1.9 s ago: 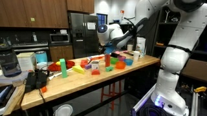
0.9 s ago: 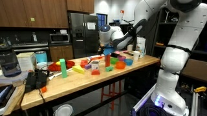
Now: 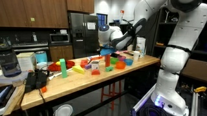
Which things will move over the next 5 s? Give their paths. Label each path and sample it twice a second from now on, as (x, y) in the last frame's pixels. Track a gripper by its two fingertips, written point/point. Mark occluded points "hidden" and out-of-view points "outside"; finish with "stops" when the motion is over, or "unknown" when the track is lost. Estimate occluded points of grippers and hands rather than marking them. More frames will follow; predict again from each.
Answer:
gripper: (108, 54)/(100, 56) (107, 50)/(100, 55) (104, 48)/(99, 54) (103, 47)/(99, 54) (103, 47)/(100, 54) (102, 46)/(102, 53) (104, 47)/(104, 54) (108, 52)/(107, 59) (108, 52)/(107, 59) (107, 52)/(105, 59) (105, 53)/(104, 56)

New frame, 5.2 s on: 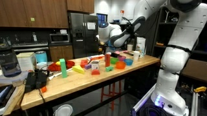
gripper: (104, 53)/(104, 55) (104, 54)/(104, 55) (105, 52)/(103, 56) (105, 49)/(104, 55) (105, 50)/(103, 56) (107, 56)/(101, 61) (106, 57)/(100, 61) (107, 60)/(99, 63) (104, 65)/(95, 65) (103, 65)/(93, 64) (107, 63)/(98, 65)

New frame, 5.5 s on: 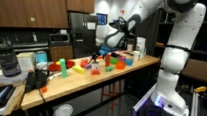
small white carton: (95, 66) (95, 66) (95, 66) (95, 66) (95, 66) (95, 66) (95, 66) (96, 66) (95, 63) (93, 58) (91, 54)
gripper: (103, 59)/(96, 62) (101, 59)/(94, 62) (97, 57)/(90, 60) (94, 57)/(88, 60) (95, 60)/(89, 63) (96, 62)/(90, 65) (97, 63)/(91, 65) (95, 64)/(92, 65) (93, 64)/(93, 64) (93, 63)/(92, 63) (90, 55)/(90, 55)

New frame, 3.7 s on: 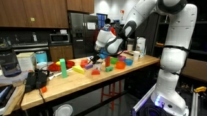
small white carton: (97, 66) (94, 61) (92, 56) (90, 51) (89, 45) (89, 43) (89, 49) (89, 50) (88, 47) (87, 45) (85, 46)
gripper: (94, 64)/(93, 64) (93, 64)/(93, 64) (91, 60)/(91, 60) (88, 48)/(88, 48) (85, 37)/(85, 37) (86, 40)/(85, 40) (87, 47)/(87, 47) (88, 50)/(87, 51) (86, 46)/(85, 47) (85, 45)/(85, 45) (83, 46)/(83, 46)

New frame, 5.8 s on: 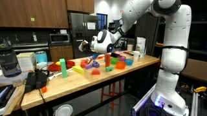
small white carton: (84, 46) (83, 46) (84, 47) (84, 49) (81, 48) (71, 43) (63, 39) (76, 45) (78, 48) (81, 49) (87, 53)
gripper: (82, 46)/(82, 46) (81, 45)/(81, 45) (81, 46)/(81, 47) (82, 48)/(82, 49) (80, 49)/(80, 49) (61, 41)/(61, 41) (60, 39)/(60, 39) (73, 45)/(73, 45) (76, 49)/(76, 49) (79, 49)/(78, 49) (84, 52)/(84, 52)

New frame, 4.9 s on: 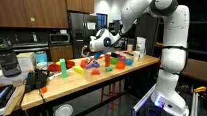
small white carton: (86, 51) (92, 56) (96, 60) (97, 62) (97, 63) (95, 61) (94, 61) (94, 64) (94, 66) stops
gripper: (83, 51)/(82, 51) (88, 54)/(87, 54) (92, 56)/(92, 56) (94, 58)/(94, 58) (94, 59)/(94, 59) (90, 56)/(90, 57) (90, 56)/(89, 56) (91, 59)/(91, 59) (93, 60)/(91, 61) (96, 59)/(89, 61) (95, 55)/(87, 57)

